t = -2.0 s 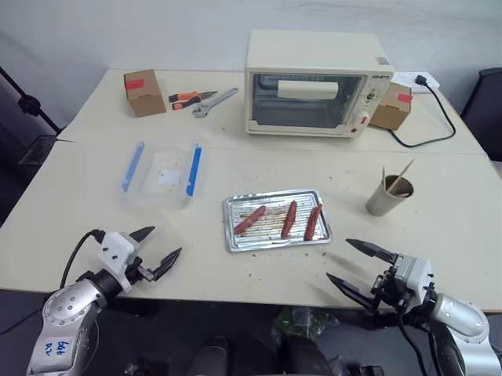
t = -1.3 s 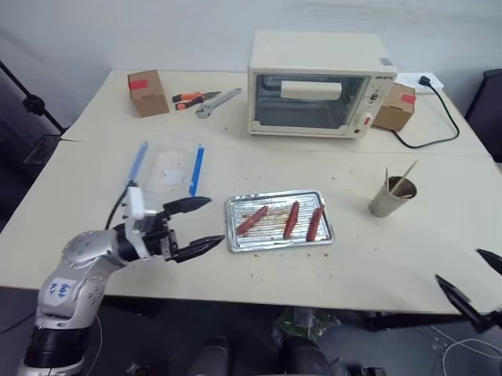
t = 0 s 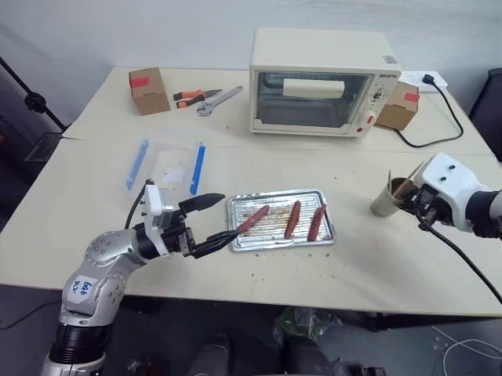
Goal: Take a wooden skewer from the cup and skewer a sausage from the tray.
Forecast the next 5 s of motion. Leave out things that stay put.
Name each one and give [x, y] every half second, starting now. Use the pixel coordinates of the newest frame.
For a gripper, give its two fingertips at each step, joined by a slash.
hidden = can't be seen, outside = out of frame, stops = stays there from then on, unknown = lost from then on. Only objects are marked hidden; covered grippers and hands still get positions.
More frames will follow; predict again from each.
wooden skewer: [397, 201] [381, 196] [358, 183] [284, 207] [280, 208] [259, 214] [210, 228] [181, 232] [184, 231] [187, 232] [188, 233]
red sausage: [316, 224] [315, 223] [314, 223] [318, 222] [318, 222] [317, 222] [316, 222] [318, 223] [316, 222] [304, 218] [296, 220]
red sausage: [293, 219] [292, 219] [290, 219] [294, 218] [294, 218] [294, 218] [293, 218] [295, 219] [293, 219] [292, 218] [281, 217]
beige cup: [395, 197] [384, 198] [383, 197] [387, 196] [387, 196] [387, 196] [386, 196] [390, 197] [387, 196] stops
left gripper: [226, 196]/[240, 231] [232, 197]/[247, 232] [241, 197]/[254, 233] [275, 192]/[285, 230] [281, 201]/[285, 218] [264, 211]/[265, 214] [214, 224]/[215, 228] [185, 228]/[187, 231] [187, 228]/[189, 231] [191, 228]/[192, 231] [192, 229]/[194, 232]
right gripper: [404, 190]/[394, 204] [398, 185]/[397, 189] [385, 163]/[386, 168] [311, 187]/[311, 192] [306, 188]/[306, 192] [315, 195]/[312, 203] [339, 214]/[329, 230] [333, 216]/[317, 233] [323, 223]/[304, 237] [307, 213]/[289, 229] [304, 215]/[289, 228]

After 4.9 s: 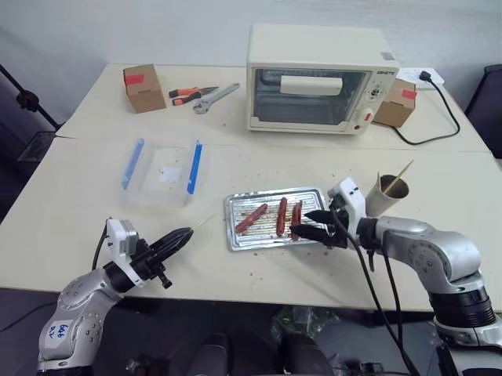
wooden skewer: [187, 233] [189, 232] [189, 232] [191, 233] [191, 233] [195, 234] [213, 238] [224, 235] [226, 234] stops
red sausage: [296, 220] [295, 220] [296, 215] [299, 213] [296, 213] [294, 213] [292, 216] [275, 222] stops
left gripper: [192, 229]/[194, 232] [194, 228]/[195, 231] [194, 228]/[195, 231] [194, 230]/[195, 233] [194, 230]/[195, 233] [197, 231]/[199, 234] [215, 235]/[216, 239] [226, 232]/[227, 237] [228, 231]/[229, 236] stops
right gripper: [304, 215]/[289, 228] [300, 216]/[285, 228] [300, 219]/[289, 230] [311, 216]/[304, 229] [306, 214]/[300, 224] [303, 213]/[299, 222] [302, 213]/[301, 222] [283, 217]/[283, 225] stops

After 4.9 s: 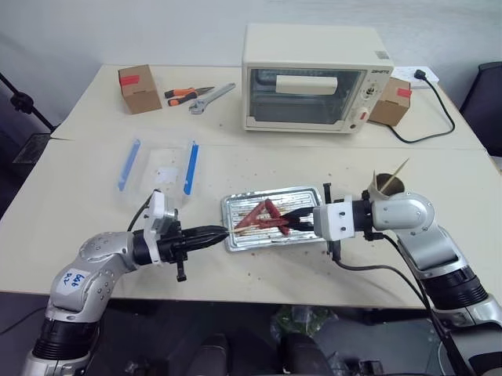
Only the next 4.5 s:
wooden skewer: [227, 232] [233, 230] [246, 227] [243, 227] [240, 226] [246, 225] [244, 220] [224, 202] [159, 159] [161, 171]
red sausage: [272, 223] [272, 223] [264, 223] [264, 223] [264, 223] [264, 223] [259, 218] [239, 198] [172, 153] [170, 166]
left gripper: [228, 229]/[230, 233] [235, 227]/[236, 231] [250, 225]/[251, 230] [247, 224]/[247, 229] [243, 224]/[244, 228] [248, 222]/[249, 227] [247, 218]/[247, 223] [226, 200]/[227, 204] [161, 158]/[164, 162] [151, 150]/[162, 157]
right gripper: [279, 218]/[279, 226] [279, 218]/[279, 226] [272, 217]/[273, 226] [272, 217]/[273, 226] [272, 217]/[274, 226] [272, 217]/[274, 226] [278, 208]/[280, 231] [297, 195]/[295, 237] [347, 193]/[325, 231] [331, 178]/[308, 222]

